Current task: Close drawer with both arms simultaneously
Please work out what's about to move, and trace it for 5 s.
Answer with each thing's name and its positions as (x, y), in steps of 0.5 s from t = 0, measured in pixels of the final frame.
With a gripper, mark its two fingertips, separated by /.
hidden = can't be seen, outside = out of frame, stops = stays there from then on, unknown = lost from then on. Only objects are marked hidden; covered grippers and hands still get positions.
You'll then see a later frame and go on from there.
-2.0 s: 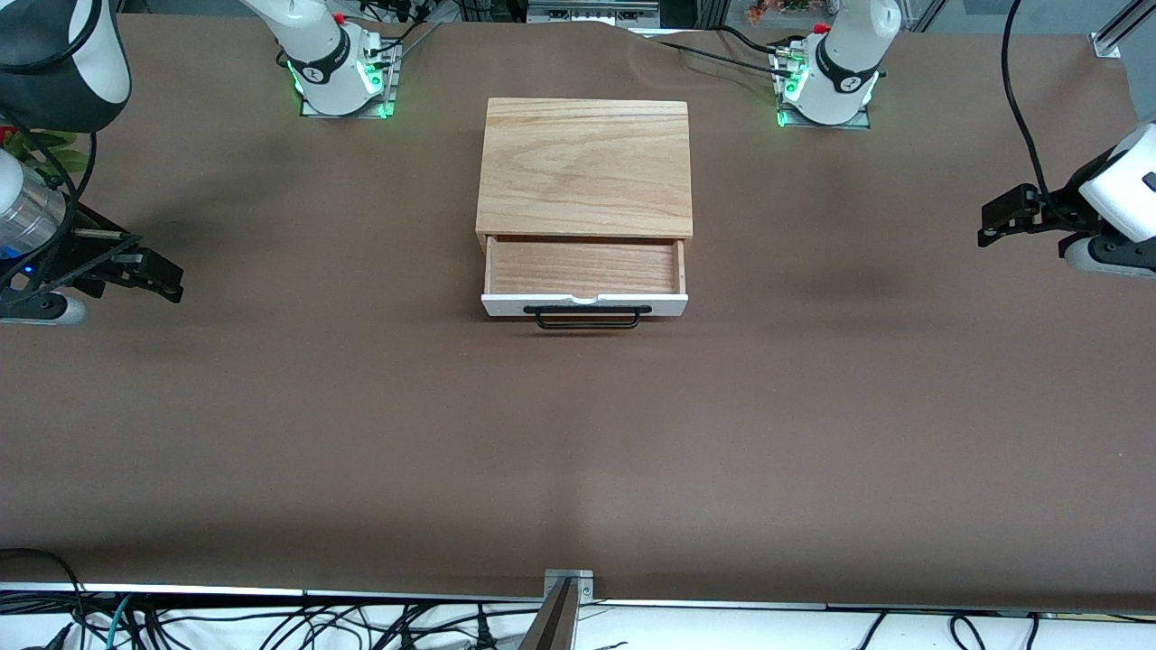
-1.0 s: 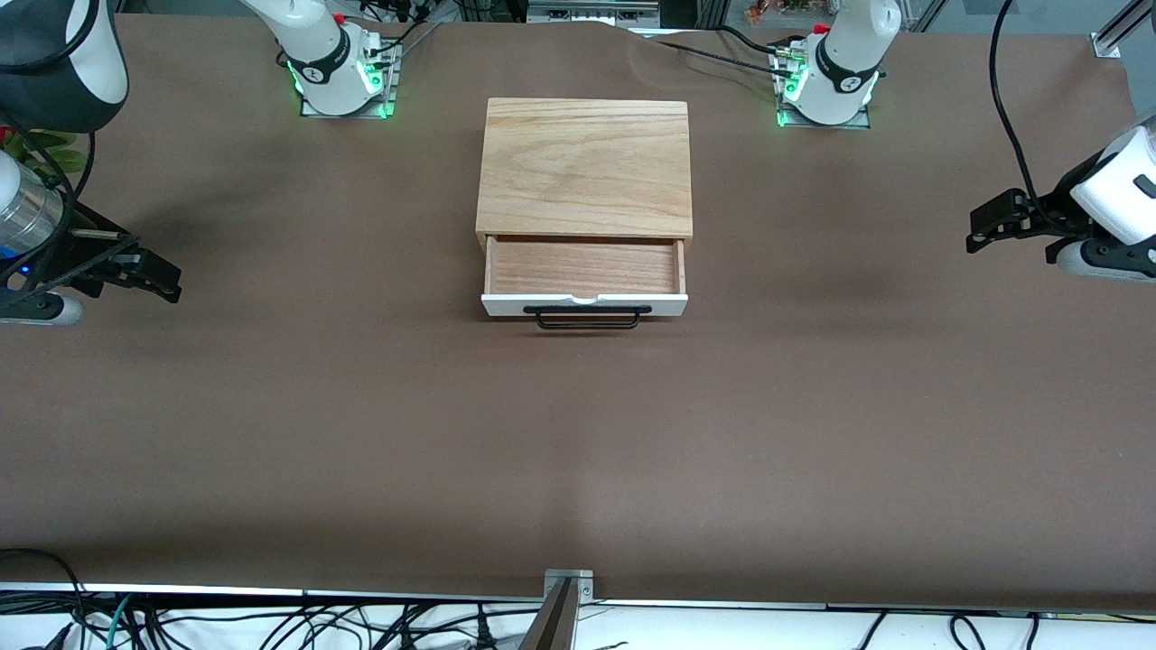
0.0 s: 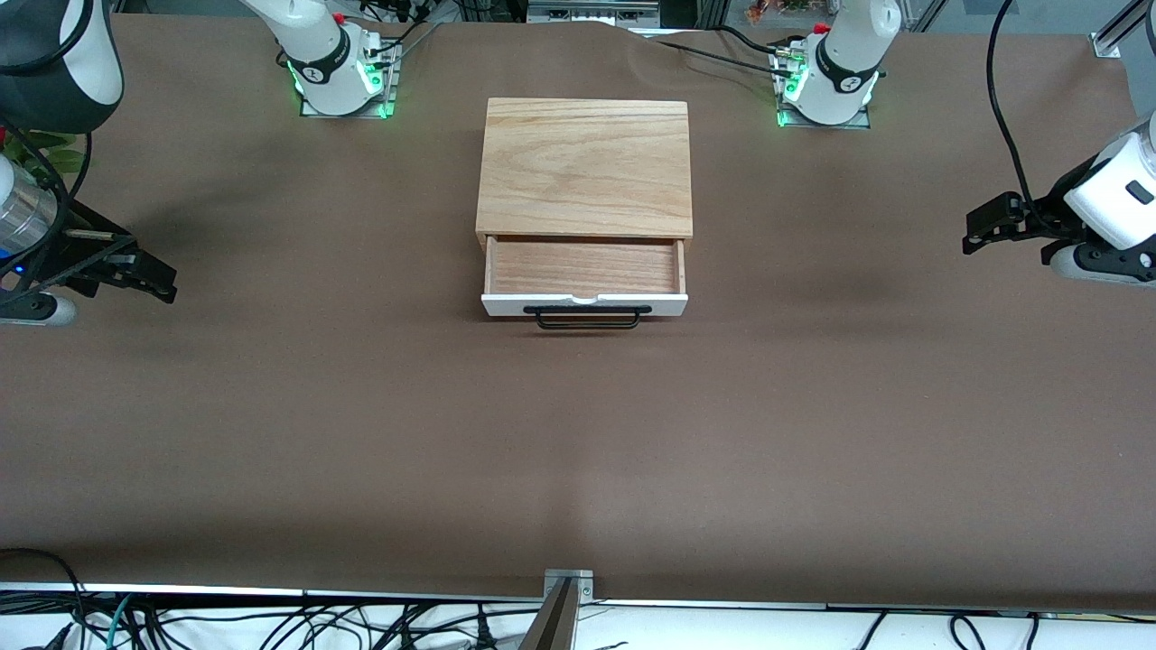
robot's left gripper: (967, 247)/(1040, 256) (966, 247)/(1038, 255) (966, 247)/(1038, 255) (966, 247)/(1038, 255) (964, 248)/(1036, 256) (964, 248)/(1035, 257) (963, 248)/(1035, 257) (963, 248)/(1035, 257) (961, 248)/(1033, 257) (960, 249)/(1031, 258) (934, 251)/(1001, 263)
robot's right gripper: (99, 292)/(170, 297) (101, 292)/(172, 297) (105, 292)/(175, 297) (105, 292)/(175, 297) (105, 292)/(175, 297) (105, 292)/(175, 297) (105, 292)/(175, 298) (105, 292)/(175, 298) (106, 293)/(175, 298) (138, 305)/(204, 309) (257, 341)/(311, 340)

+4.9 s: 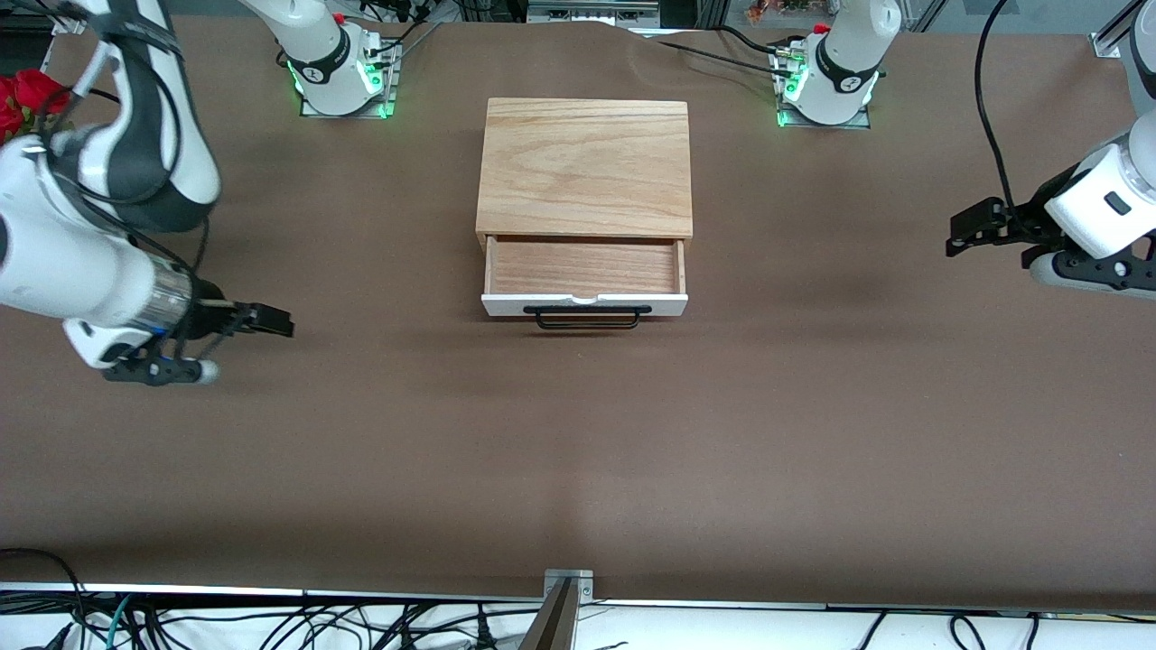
white-fronted wooden drawer: (583, 256) (583, 256) (583, 256) (583, 256) (583, 256) (583, 254) (583, 250) (583, 240) (583, 219) (583, 208) (583, 200)
robot's left gripper: (948, 250)/(1018, 260) (855, 278)/(905, 291) (740, 315)/(788, 322) (667, 328)/(709, 332) (628, 319)/(669, 325) (622, 309)/(664, 316) (622, 299)/(663, 310) (623, 288)/(663, 299) (627, 268)/(667, 280) (627, 249)/(666, 262) (627, 246)/(666, 259)
robot's right gripper: (235, 330)/(289, 331) (352, 367)/(402, 363) (434, 352)/(483, 346) (469, 336)/(516, 329) (487, 321)/(534, 313) (485, 318)/(533, 310) (485, 313)/(532, 305) (488, 302)/(536, 293) (495, 279)/(543, 269) (497, 262)/(544, 250) (495, 254)/(542, 243)

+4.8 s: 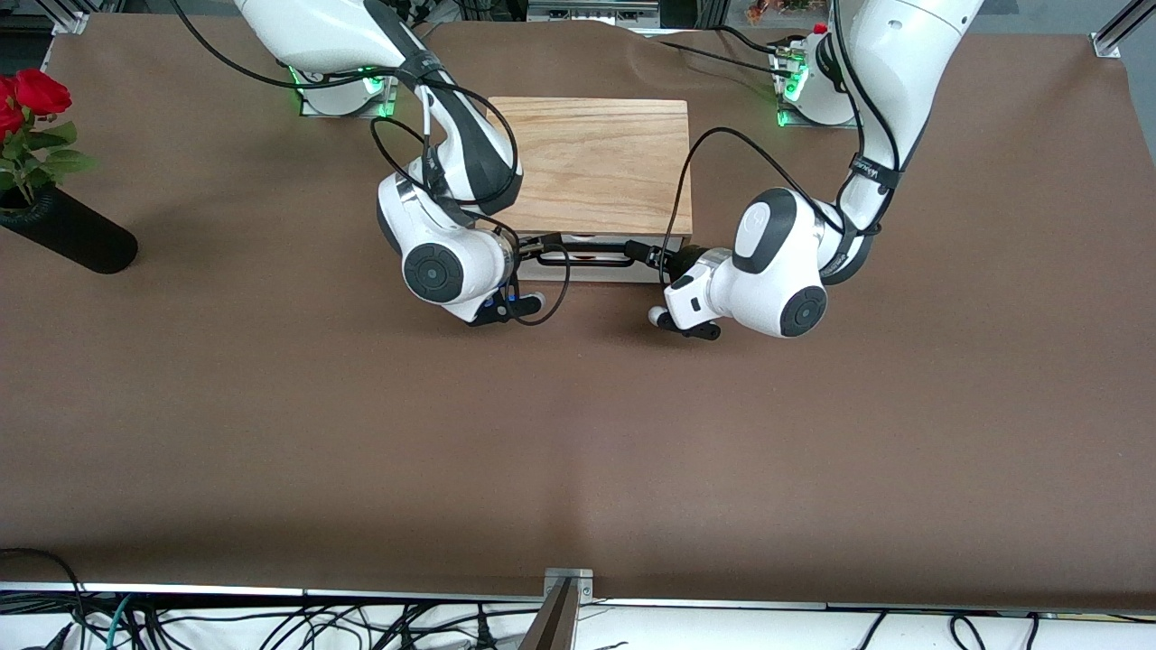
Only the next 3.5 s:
robot's left gripper: (627, 247)/(666, 259) (632, 248)/(671, 262) (688, 268)/(732, 285) (794, 258)/(850, 273) (933, 248)/(1008, 249) (962, 246)/(1036, 244) stops
robot's right gripper: (496, 255)/(543, 243) (495, 254)/(542, 242) (495, 254)/(542, 243) (489, 271)/(538, 259) (443, 311)/(495, 304) (360, 356)/(414, 350) (210, 371)/(268, 374) (85, 315)/(156, 322)

